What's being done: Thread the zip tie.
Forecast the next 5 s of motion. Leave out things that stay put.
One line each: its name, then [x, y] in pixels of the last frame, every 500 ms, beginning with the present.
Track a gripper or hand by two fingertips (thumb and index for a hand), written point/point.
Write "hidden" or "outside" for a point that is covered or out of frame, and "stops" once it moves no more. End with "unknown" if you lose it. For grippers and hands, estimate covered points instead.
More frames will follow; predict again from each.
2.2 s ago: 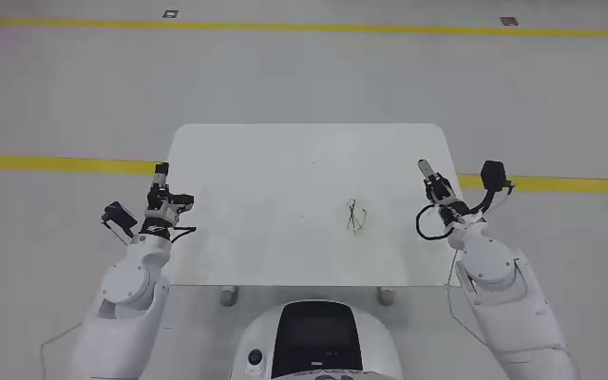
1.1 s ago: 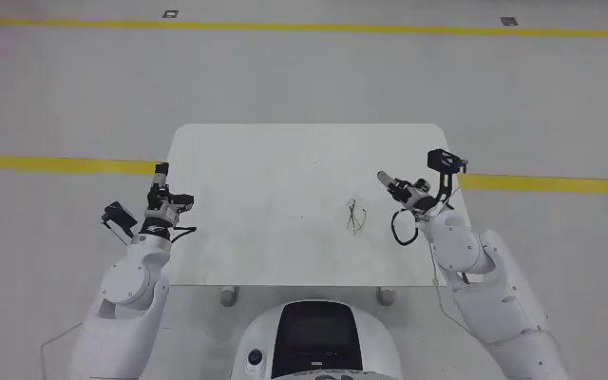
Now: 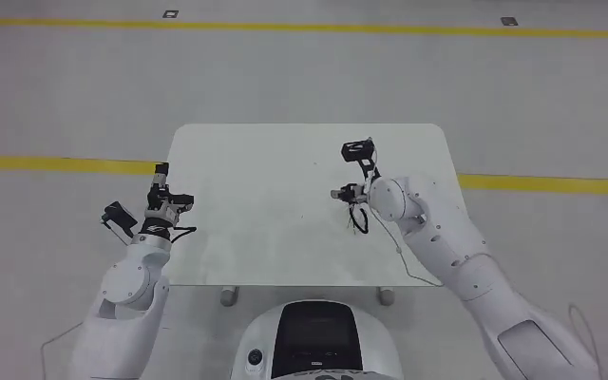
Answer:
robot's right gripper: [329, 194]/[376, 186] [328, 195]/[375, 187] [321, 207]/[366, 204] [326, 204]/[371, 202] [324, 206]/[369, 204] [324, 208]/[369, 206] [324, 209]/[368, 206] [344, 211]/[351, 211] stops

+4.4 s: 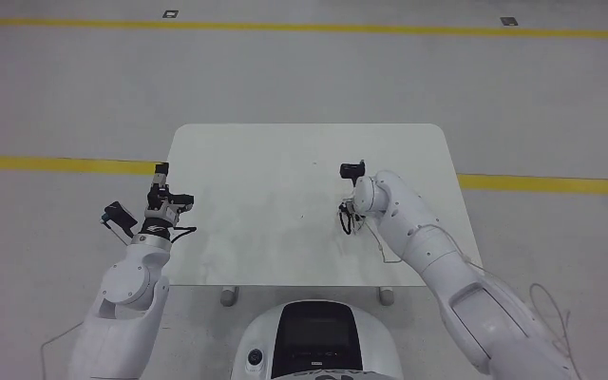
robot's right gripper: [344, 212]/[354, 212] [345, 212]/[354, 212] [350, 211]/[351, 211] [353, 207]/[354, 207] [356, 203]/[356, 203] [356, 199]/[356, 199] [354, 197]/[355, 197] [350, 195]/[360, 195] [354, 199]/[357, 199] stops

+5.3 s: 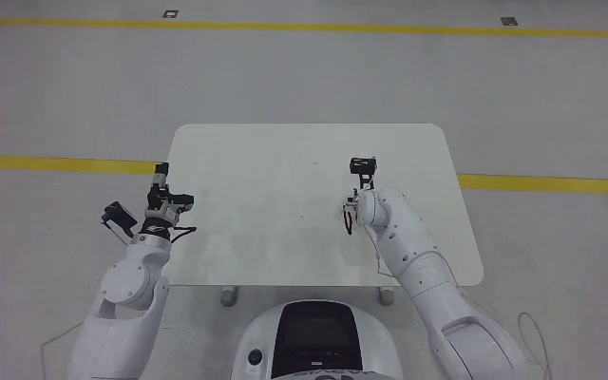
thin black-framed eyeglasses: [355, 217] [355, 217] [355, 217] [355, 217] [355, 217] [355, 217] [355, 214] [355, 207] [352, 203] [340, 197] [325, 189]
human hand on the right: outside outside outside outside outside outside [20, 223]/[15, 232] [100, 105]/[96, 112] [170, 16]/[166, 22] outside outside
robot's right gripper: [355, 199]/[359, 200] [356, 200]/[358, 200] [353, 200]/[358, 200] [351, 200]/[357, 201] [350, 200]/[357, 201] [350, 201]/[356, 201] [353, 201]/[354, 201] [355, 200]/[356, 200] [347, 201]/[348, 201] [335, 194]/[335, 194] [325, 187]/[325, 188]

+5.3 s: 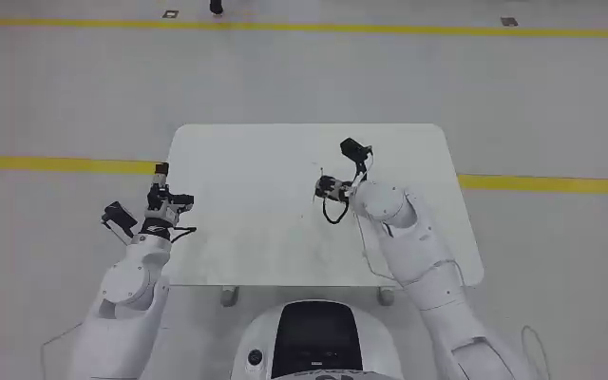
thin black-framed eyeglasses: [318, 185] [311, 177] [305, 172] [299, 169] [295, 168] [290, 164] [284, 162] [278, 161] [272, 159] [265, 159] [262, 160]
robot's left gripper: [183, 197]/[161, 164] [183, 197]/[161, 164] [184, 188]/[185, 165] [180, 180]/[207, 173] [188, 176]/[246, 197] [188, 164]/[246, 194] [191, 159]/[246, 192] [211, 160]/[250, 200] [223, 156]/[257, 198] [225, 152]/[258, 194] [225, 149]/[257, 192]
robot's right gripper: [316, 183]/[316, 184] [309, 173]/[309, 174] [301, 170]/[302, 170] [298, 171]/[299, 171] [293, 167]/[293, 167] [287, 163]/[288, 163] [281, 161]/[282, 161] [276, 158]/[276, 159] [269, 157]/[270, 158] [261, 157]/[261, 157] [261, 159]/[262, 159]

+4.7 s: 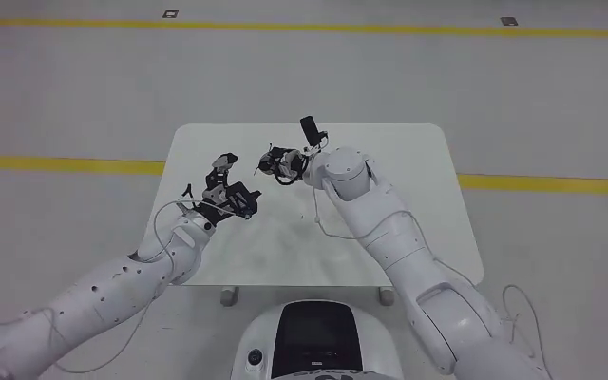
thin black-framed eyeglasses: [262, 160] [262, 161] [262, 162] [260, 164] [258, 165] [257, 167] [249, 161] [245, 160] [241, 162] [237, 151] [237, 146]
robot's left gripper: [226, 150]/[259, 193] [227, 149]/[258, 192] [240, 156]/[254, 179] [247, 162]/[255, 174] [248, 163]/[254, 174] [251, 170]/[251, 170] [242, 161]/[243, 162] [243, 161]/[243, 162] [235, 162]/[235, 162] [234, 159]/[234, 159] [234, 144]/[234, 145]
robot's right gripper: [260, 158]/[261, 158] [260, 160]/[260, 161] [260, 161]/[260, 161] [258, 162]/[258, 163] [257, 163]/[257, 164] [256, 164]/[256, 165] [259, 145]/[278, 174] [259, 142]/[282, 178] [282, 139]/[300, 177] stops

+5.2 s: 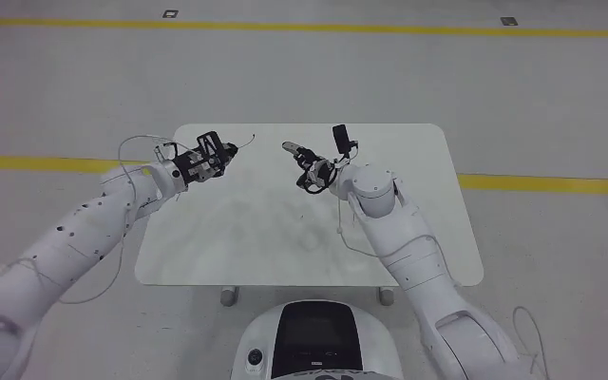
thin black-framed eyeglasses: [238, 147] [240, 151] [241, 153] [245, 155] [247, 169] [249, 179] [249, 186] [252, 184] [251, 188] [246, 191] [250, 195]
robot's left gripper: [235, 148]/[235, 148] [238, 151]/[238, 151] [241, 153]/[241, 154] [246, 157]/[247, 157] [248, 174]/[248, 174] [247, 179]/[247, 179] [243, 187]/[243, 186] [245, 187]/[245, 186] [244, 191]/[244, 191] [242, 195]/[242, 195] [242, 199]/[242, 199]
robot's right gripper: [284, 141]/[302, 179] [284, 141]/[302, 179] [284, 141]/[302, 179] [284, 141]/[302, 179] [284, 141]/[302, 179] [284, 141]/[302, 179] [284, 141]/[302, 179] [275, 155]/[287, 186] [271, 156]/[277, 187] [286, 168]/[279, 203] [275, 178]/[272, 197]

